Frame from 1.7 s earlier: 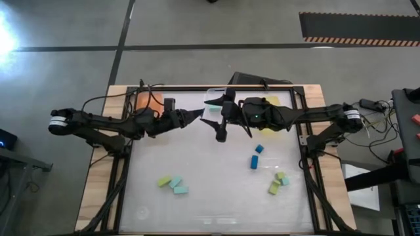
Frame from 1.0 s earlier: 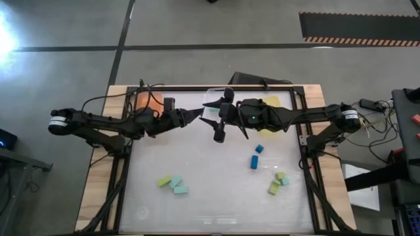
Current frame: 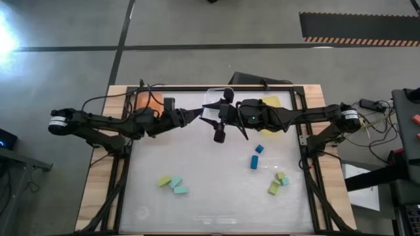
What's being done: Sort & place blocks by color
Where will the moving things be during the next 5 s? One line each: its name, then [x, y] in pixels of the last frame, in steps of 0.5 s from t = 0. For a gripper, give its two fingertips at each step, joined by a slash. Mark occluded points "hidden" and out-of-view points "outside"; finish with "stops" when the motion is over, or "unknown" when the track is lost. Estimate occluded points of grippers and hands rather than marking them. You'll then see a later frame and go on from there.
blue block: [201, 113] [206, 112] [231, 114] [268, 117] stops
robot's left gripper: [203, 110]/[203, 110] [203, 110]/[202, 111] [200, 109]/[200, 112] [200, 109]/[200, 112] [201, 109]/[201, 113] [201, 113]/[202, 115] [196, 145]/[200, 147] [176, 163]/[182, 168] [174, 169]/[180, 173] [169, 177]/[173, 184] [162, 189]/[164, 199]
robot's right gripper: [201, 116]/[203, 106] [203, 116]/[205, 106] [227, 118]/[231, 111] [261, 118]/[268, 114] [268, 121]/[275, 119] [263, 117]/[272, 114] [257, 111]/[264, 109] [255, 119]/[261, 117] [260, 123]/[263, 119] [250, 108]/[253, 103] [243, 108]/[248, 104]

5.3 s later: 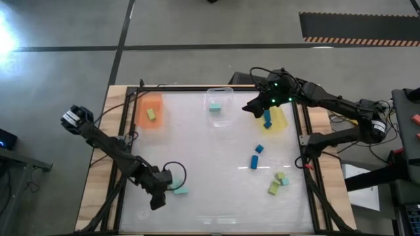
lime green block: hidden hidden hidden [164, 180] [164, 180] [165, 179] [166, 177] [163, 161] [157, 137] [150, 113] [146, 112]
robot's left gripper: [161, 191]/[164, 202] [160, 188]/[161, 200] [165, 183]/[167, 195] [165, 171]/[169, 183] [164, 171]/[168, 182] [163, 174]/[165, 181] [165, 178]/[166, 183] [175, 153]/[177, 156] [152, 103]/[156, 103] [147, 106]/[151, 107] [145, 107]/[149, 108]

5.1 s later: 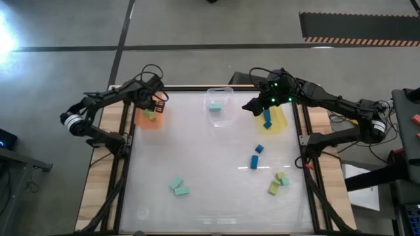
blue block: [254, 162] [254, 162] [254, 162] [254, 162] [254, 162] [254, 162] [254, 162] [254, 162] [253, 163] [250, 150] [259, 128]
robot's left gripper: [145, 107]/[149, 108] [144, 106]/[149, 108] [144, 105]/[150, 106] [145, 104]/[153, 106] [159, 105]/[166, 107] [175, 90]/[180, 91] stops
robot's right gripper: [243, 107]/[247, 104] [243, 107]/[247, 104] [243, 107]/[247, 104] [243, 107]/[247, 104] [246, 129]/[253, 128] [252, 157]/[261, 155] [250, 161]/[260, 158] [250, 164]/[259, 162] [249, 166]/[255, 165] [246, 158]/[250, 156] [253, 119]/[257, 117]

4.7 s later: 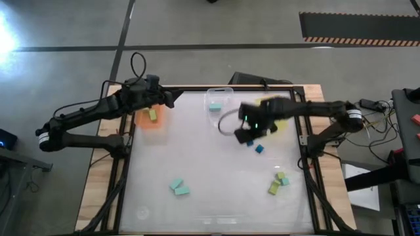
blue block: [249, 140] [265, 120] [267, 116] [265, 117] stops
robot's left gripper: [178, 89]/[183, 91] [178, 89]/[183, 90] [178, 89]/[183, 90] [178, 89]/[183, 90] [185, 102]/[189, 104] [177, 158]/[182, 163] [175, 177]/[179, 184] [174, 174]/[179, 181] [177, 178]/[182, 184] [178, 179]/[180, 182] [178, 170]/[181, 174]
robot's right gripper: [246, 140]/[250, 139] [263, 114]/[267, 112] [265, 114]/[268, 113] [261, 111]/[267, 110] [256, 106]/[261, 105] [255, 106]/[260, 104] [253, 104]/[259, 102] [253, 104]/[259, 102] [254, 104]/[259, 102] [252, 102]/[257, 100] [244, 77]/[248, 73]

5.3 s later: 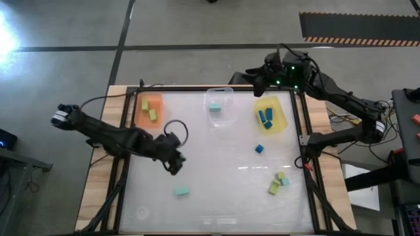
teal block: hidden hidden hidden [203, 118] [207, 118] [208, 116] [215, 113] [226, 110] hidden [227, 104] [227, 104]
robot's left gripper: [182, 155]/[185, 159] [196, 140]/[198, 143] [204, 118]/[204, 122] [204, 112]/[204, 116] [207, 111]/[207, 115] [208, 109]/[208, 113] [204, 107]/[205, 116] [187, 97]/[191, 104] [187, 95]/[192, 101] [185, 94]/[191, 100] [187, 121]/[192, 128]
robot's right gripper: [242, 76]/[246, 71] [240, 78]/[242, 73] [233, 103]/[233, 96] [217, 120]/[215, 111] [209, 121]/[206, 113] [207, 119]/[206, 115] [213, 117]/[213, 114] [225, 105]/[228, 103] [225, 101]/[229, 99] [225, 100]/[229, 98] [224, 85]/[228, 83]

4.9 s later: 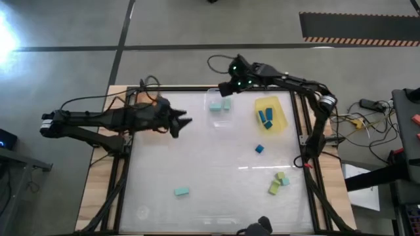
teal block: [182, 191] [182, 191] [182, 191] [183, 190] [183, 190] [184, 192] [183, 193] [184, 172] [190, 142] [199, 128] [205, 121]
robot's left gripper: [187, 113]/[192, 119] [190, 150]/[193, 158] [182, 180]/[184, 190] [178, 190]/[178, 201] [182, 183]/[183, 194] [183, 185]/[183, 196] [182, 188]/[182, 193] [180, 181]/[181, 186] [193, 133]/[195, 138] [202, 117]/[203, 122] [206, 117]/[207, 122]
robot's right gripper: [224, 91]/[228, 90] [228, 87]/[229, 85] [226, 85]/[226, 85] [238, 116]/[239, 114] [238, 113]/[238, 111] [238, 113]/[238, 111] [238, 113]/[238, 111] [230, 113]/[230, 111] [214, 116]/[214, 114] [211, 115]/[211, 111] [211, 124]/[208, 114]

